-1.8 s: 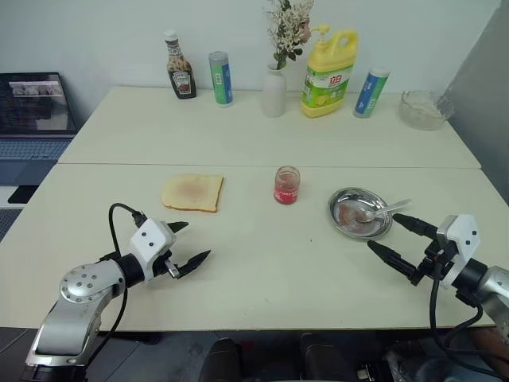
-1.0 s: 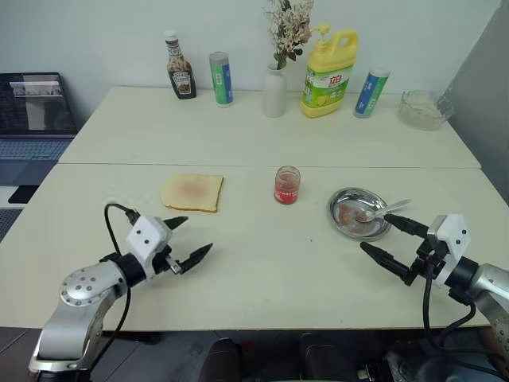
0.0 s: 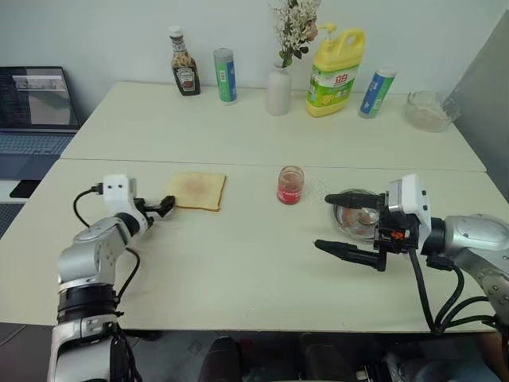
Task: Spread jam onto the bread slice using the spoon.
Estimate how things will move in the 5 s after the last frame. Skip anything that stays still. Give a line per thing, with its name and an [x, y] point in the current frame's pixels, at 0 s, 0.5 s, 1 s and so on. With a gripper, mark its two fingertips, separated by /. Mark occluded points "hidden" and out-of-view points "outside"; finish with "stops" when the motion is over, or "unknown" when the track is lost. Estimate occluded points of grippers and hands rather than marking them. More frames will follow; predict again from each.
bread slice: [193, 193] [197, 191] [219, 206] [253, 231] [279, 250] stops
left gripper: [173, 197]/[169, 207] [180, 194]/[177, 201] [203, 203]/[200, 206] [238, 220]/[234, 218] [265, 232]/[260, 227] [264, 230]/[257, 215] [241, 224]/[231, 192] [275, 262]/[276, 213] [285, 259]/[287, 212] [287, 258]/[288, 211] [284, 253]/[283, 209]
right gripper: [314, 243]/[324, 198] [314, 248]/[323, 202] [320, 260]/[327, 213] [330, 276]/[336, 229] [336, 289]/[344, 241] [335, 289]/[344, 241] [349, 274]/[365, 232] [395, 216]/[431, 217] [395, 204]/[401, 207] [391, 200]/[396, 205] [395, 193]/[398, 199]

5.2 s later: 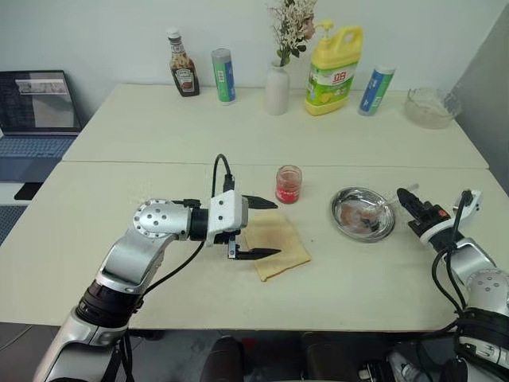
metal spoon: [390, 201] [348, 142] [297, 152] [293, 166] [287, 176] [289, 173] [294, 168] [293, 159] [300, 156] [304, 152] [308, 144]
left gripper: [282, 251]/[278, 207] [249, 218]/[228, 187] [257, 225]/[237, 193] [253, 226]/[233, 193] [254, 225]/[235, 192] [253, 225]/[235, 192] [254, 226]/[236, 194] [253, 227]/[235, 195] [254, 228]/[237, 196] [254, 229]/[237, 197] [251, 232]/[235, 199]
right gripper: [398, 189]/[401, 196] [352, 124]/[356, 132] [292, 142]/[297, 142] [287, 159]/[291, 157] [282, 168]/[286, 166] [283, 166]/[287, 167] [290, 159]/[294, 162] [290, 148]/[294, 153] [301, 143]/[305, 149] [309, 137]/[312, 143] [315, 127]/[318, 135]

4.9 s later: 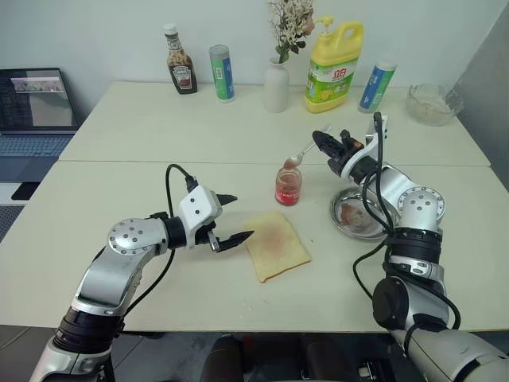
metal spoon: [306, 148] [314, 128] [285, 184] [267, 211] [270, 219] [275, 217] [283, 217] [277, 221] [276, 221] [280, 230] [286, 218]
left gripper: [254, 231]/[238, 198] [239, 236]/[223, 203] [231, 270]/[217, 232] [232, 286]/[220, 246] [238, 274]/[223, 234] [238, 273]/[224, 233] [238, 267]/[223, 228] [238, 262]/[222, 223] [237, 260]/[221, 222] [237, 259]/[221, 220] [238, 264]/[223, 226]
right gripper: [313, 132]/[317, 139] [322, 108]/[325, 116] [283, 168]/[288, 172] [258, 201]/[263, 197] [260, 213]/[265, 207] [267, 210]/[272, 205] [283, 203]/[288, 206] [282, 204]/[286, 209] [281, 205]/[285, 211] [285, 213]/[288, 220] [292, 203]/[295, 209]

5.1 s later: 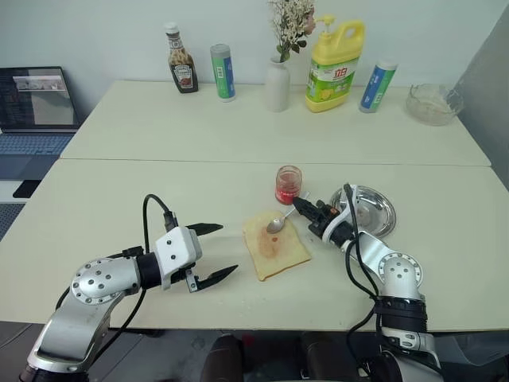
metal spoon: [287, 214] [289, 241] [288, 226] [293, 235] [299, 219] [313, 204] [398, 180] [399, 200] [403, 200] stops
left gripper: [239, 265]/[224, 227] [238, 270]/[224, 231] [232, 280]/[217, 240] [234, 276]/[220, 236] [240, 270]/[229, 230] [243, 265]/[235, 223] [288, 242]/[281, 198] [336, 236]/[329, 191] [336, 234]/[329, 190] stops
right gripper: [293, 199]/[297, 205] [292, 224]/[296, 228] [292, 209]/[296, 215] [296, 217]/[300, 222] [303, 201]/[306, 207] [317, 186]/[321, 193] [411, 165]/[414, 173] [410, 187]/[413, 194] [403, 189]/[418, 194] [396, 191]/[423, 195] [389, 191]/[423, 195]

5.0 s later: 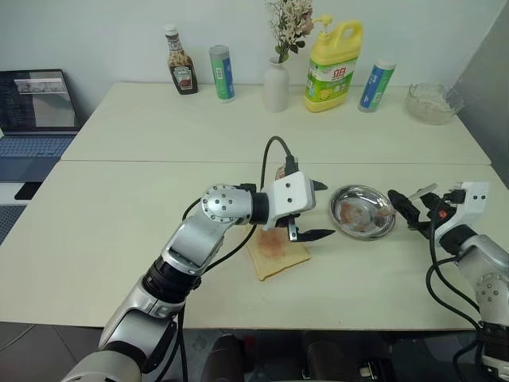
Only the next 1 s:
metal spoon: [406, 201] [391, 202] [369, 213]
right gripper: [389, 191]/[423, 195] [371, 203]/[406, 186] [394, 171]/[429, 166]

